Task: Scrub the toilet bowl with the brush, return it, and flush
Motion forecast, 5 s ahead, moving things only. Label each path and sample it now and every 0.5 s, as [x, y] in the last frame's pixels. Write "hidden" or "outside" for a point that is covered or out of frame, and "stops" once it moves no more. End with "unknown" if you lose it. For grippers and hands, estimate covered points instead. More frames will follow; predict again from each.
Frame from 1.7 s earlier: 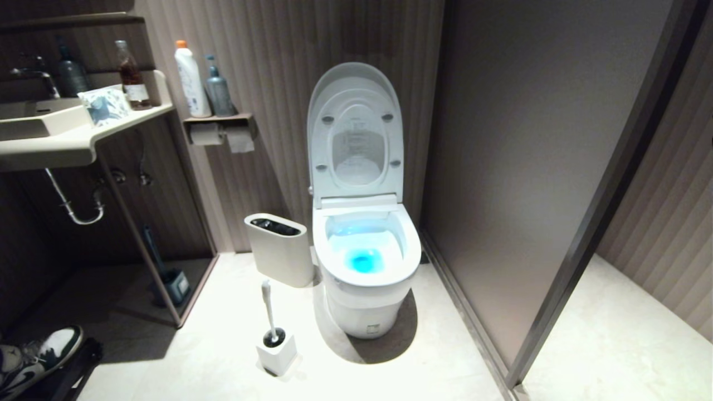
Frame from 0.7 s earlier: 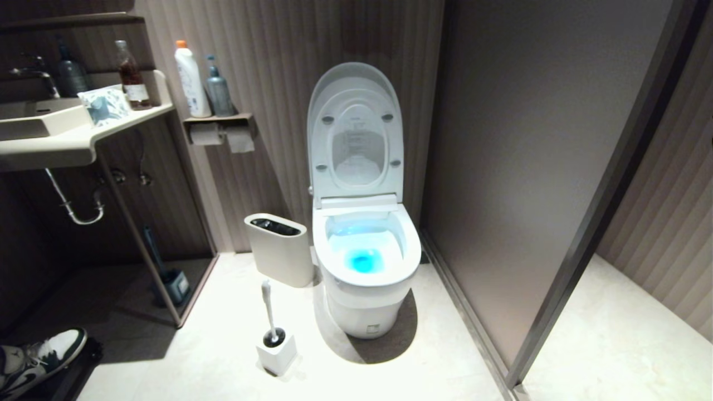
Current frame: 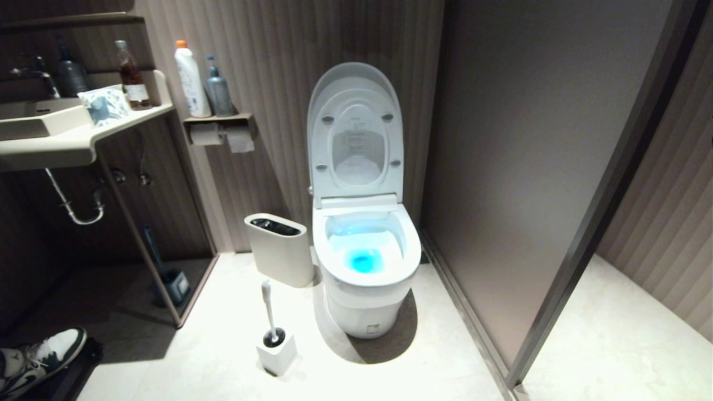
toilet brush with black bristles: [272, 316] [272, 316] [270, 306] [266, 293] [263, 280] [257, 265] [251, 251] [241, 238] [229, 225] [218, 214] [211, 210]
white square brush holder: [276, 352] [276, 351] [275, 339] [274, 322] [273, 305] [269, 290] [265, 274] [260, 260] [254, 245] [248, 233] [245, 228]

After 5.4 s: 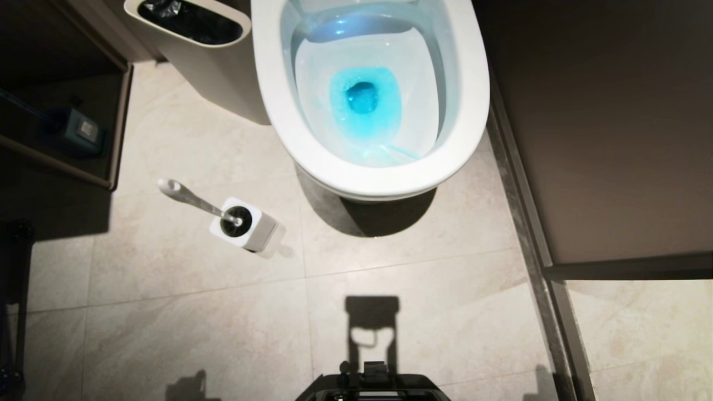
robot's left gripper: outside outside [25, 341] [108, 252] [152, 222] [192, 208] [205, 195] [204, 185] [198, 179] [203, 195] [204, 190]

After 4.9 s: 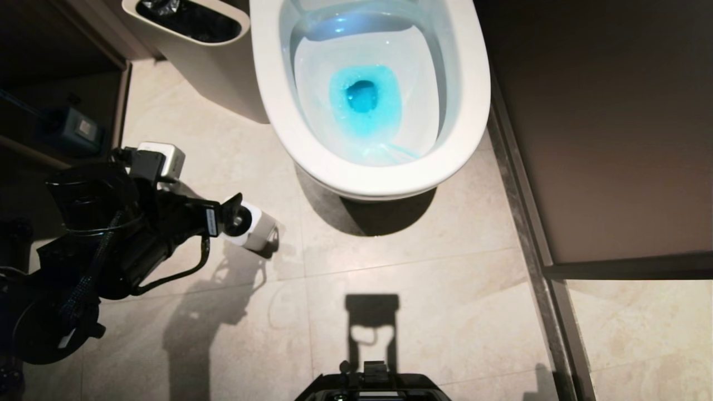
toilet brush with black bristles: [207, 208] [207, 208] [207, 208] [207, 206] [207, 202] [206, 206] [189, 202] [117, 206] [47, 327] [24, 357] [135, 387]
white square brush holder: [243, 225] [243, 225] [243, 225] [243, 225] [243, 223] [244, 233] [243, 239] stops
robot's left gripper: [205, 191] [194, 190] [175, 186] [184, 177] [186, 176] [190, 184] [158, 169] [58, 159] outside stops

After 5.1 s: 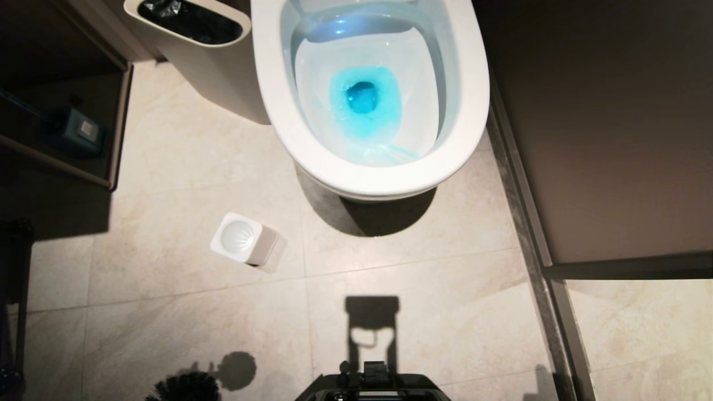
white square brush holder: [243, 239] [243, 239] [245, 240] [250, 251] [256, 263] [261, 277] [265, 292] [269, 307] [272, 322] [274, 339] [275, 355]

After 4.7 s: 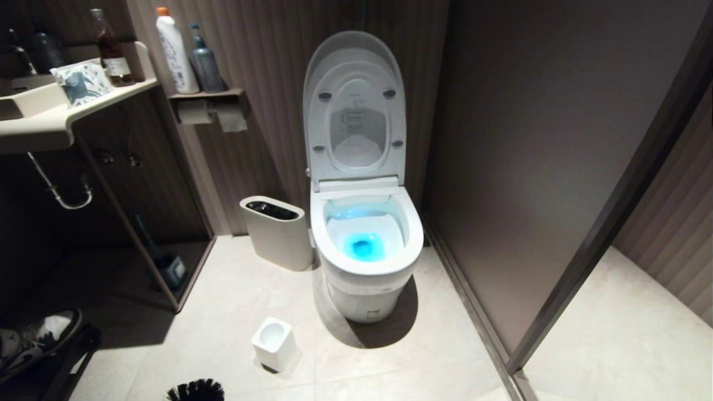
white square brush holder: [274, 344] [275, 360] [275, 366] [276, 370] [276, 370] [276, 370] [276, 370] [271, 387] [269, 398] hidden hidden

